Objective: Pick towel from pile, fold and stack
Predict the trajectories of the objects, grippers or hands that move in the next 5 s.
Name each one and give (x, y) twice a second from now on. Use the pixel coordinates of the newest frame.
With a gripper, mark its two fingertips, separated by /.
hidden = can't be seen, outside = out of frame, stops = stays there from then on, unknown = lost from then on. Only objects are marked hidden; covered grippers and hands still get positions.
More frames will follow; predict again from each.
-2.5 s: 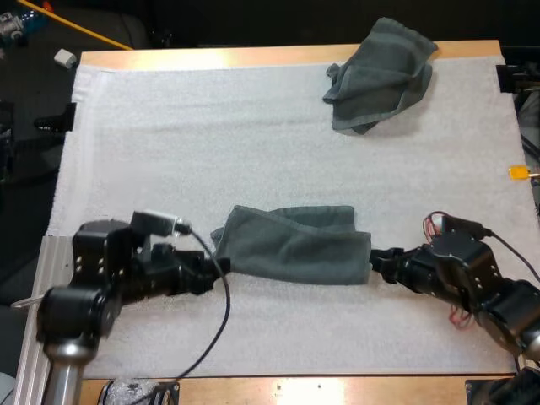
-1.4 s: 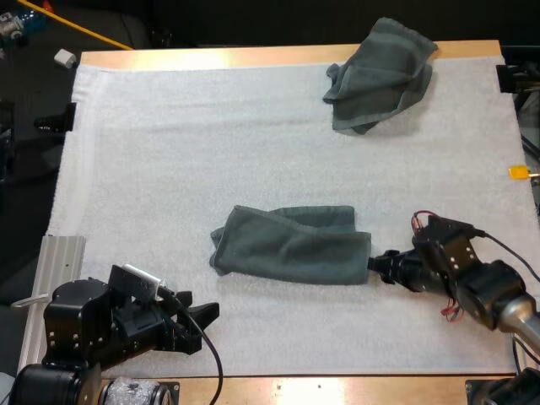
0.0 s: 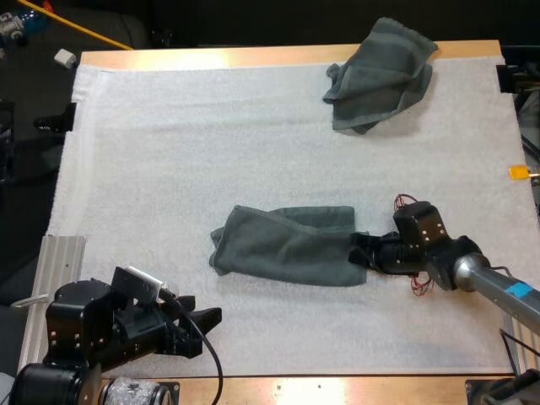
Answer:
folded dark grey towel: (290, 246) (297, 242) (327, 239) (351, 237) (341, 240) (332, 242) stops
right gripper: (349, 251)/(354, 256) (352, 235)/(355, 239) (366, 228)/(368, 233) (367, 228)/(369, 232) (334, 229)/(336, 234) (304, 233)/(307, 237) (290, 245)/(295, 250) (285, 256)/(292, 261) (314, 266)/(321, 265) (342, 277)/(351, 269) (368, 287)/(376, 273)

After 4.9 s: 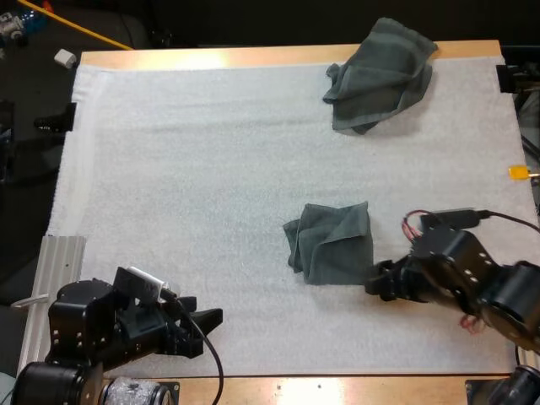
folded dark grey towel: (332, 244) (332, 244) (332, 244) (332, 244) (332, 244) (332, 244) (334, 245) (294, 251) (213, 252) (157, 253) (148, 254)
left gripper: (223, 315)/(197, 302) (227, 297)/(197, 283) (243, 277)/(216, 270) (272, 262)/(251, 263) (303, 253)/(288, 256) (320, 252)/(307, 255) (321, 251)/(319, 256) (278, 251)/(276, 256) (212, 249)/(209, 254) (165, 247)/(163, 252) (157, 239)/(150, 246)
right gripper: (365, 285)/(375, 272) (376, 292)/(382, 278) (381, 294)/(386, 281) (382, 295)/(387, 282) (383, 297)/(388, 284) (383, 298)/(389, 284) (383, 298)/(389, 284) (383, 298)/(388, 284) stops

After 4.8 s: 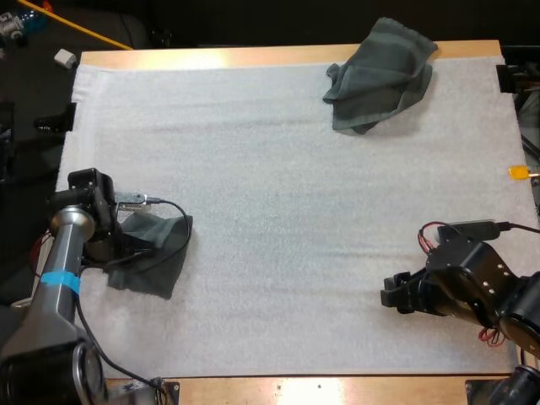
left gripper: (155, 246)/(153, 251) (159, 229)/(147, 238) (161, 228)/(150, 237) (167, 238)/(157, 244) (171, 246)/(162, 251) (170, 226)/(162, 233) (168, 218)/(160, 226) (165, 218)/(156, 226) (169, 220)/(161, 228) (172, 225)/(164, 232) (177, 234)/(169, 240)

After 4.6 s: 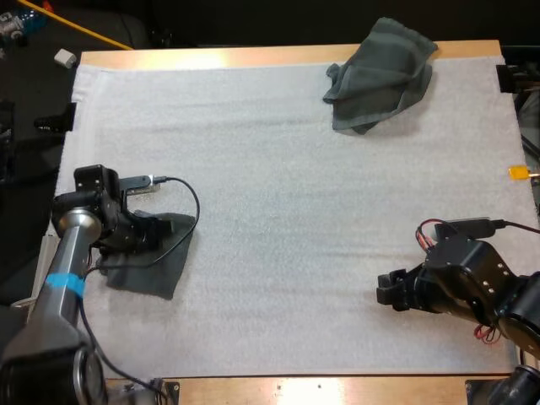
left gripper: (172, 226)/(165, 233) (179, 235)/(170, 241) (182, 231)/(171, 235) (176, 227)/(163, 217) (185, 241)/(172, 227) (189, 249)/(176, 233) (180, 261)/(168, 242) (136, 277)/(157, 264) (104, 293)/(152, 298) (101, 335)/(150, 345) (105, 341)/(154, 351)
right gripper: (377, 294)/(379, 280) (376, 294)/(377, 281) (375, 295)/(376, 281) (371, 288)/(368, 273) (381, 262)/(384, 246) (435, 232)/(443, 220) (475, 226)/(488, 211) (505, 245)/(522, 245) (527, 273)/(538, 283) (532, 314)/(538, 321) (527, 315)/(538, 316)

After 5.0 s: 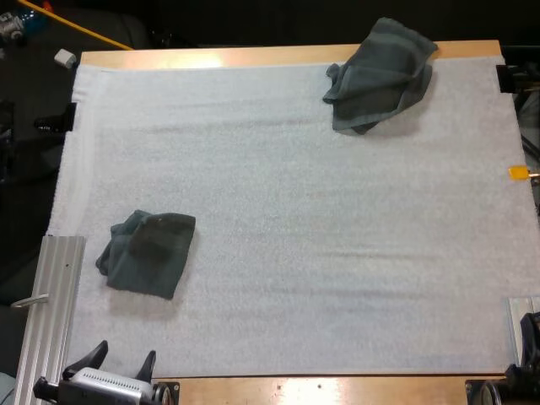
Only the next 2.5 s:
left gripper: (105, 341)/(154, 351) (104, 295)/(152, 305) (115, 284)/(162, 293) (123, 282)/(167, 289) stops
right gripper: (527, 315)/(538, 316) (524, 278)/(538, 287) (501, 280)/(537, 284) (489, 282)/(532, 284) stops

